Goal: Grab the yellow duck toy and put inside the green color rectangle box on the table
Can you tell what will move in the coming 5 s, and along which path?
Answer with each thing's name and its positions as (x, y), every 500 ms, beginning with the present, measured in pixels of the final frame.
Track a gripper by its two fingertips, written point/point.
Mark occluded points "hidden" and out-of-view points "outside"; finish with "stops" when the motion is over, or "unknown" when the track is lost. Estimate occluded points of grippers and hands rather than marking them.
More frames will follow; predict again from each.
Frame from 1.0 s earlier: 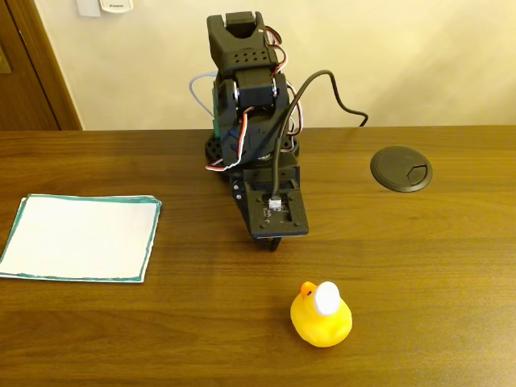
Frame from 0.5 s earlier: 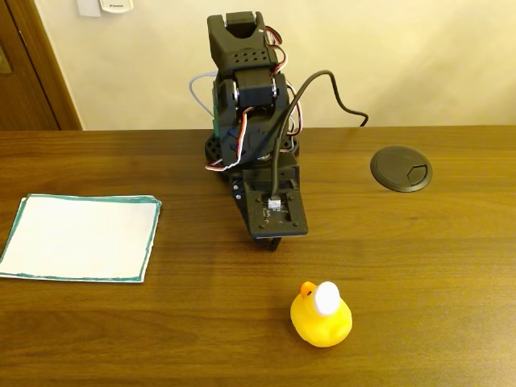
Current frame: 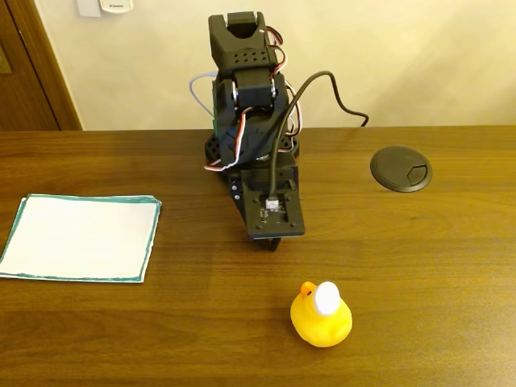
yellow rubber duck: (321, 315) (321, 315) (321, 315) (321, 315) (326, 315) (286, 277) (203, 253) (119, 229) (83, 218) stops
gripper: (268, 242)/(268, 242) (274, 236)/(230, 239) (356, 280)/(291, 306) (352, 298)/(292, 324) (352, 307)/(311, 322) (307, 278)/(282, 284) (130, 244)/(108, 237) (100, 242)/(85, 233) (103, 239)/(74, 222) (118, 231)/(72, 210) (218, 254)/(218, 254)

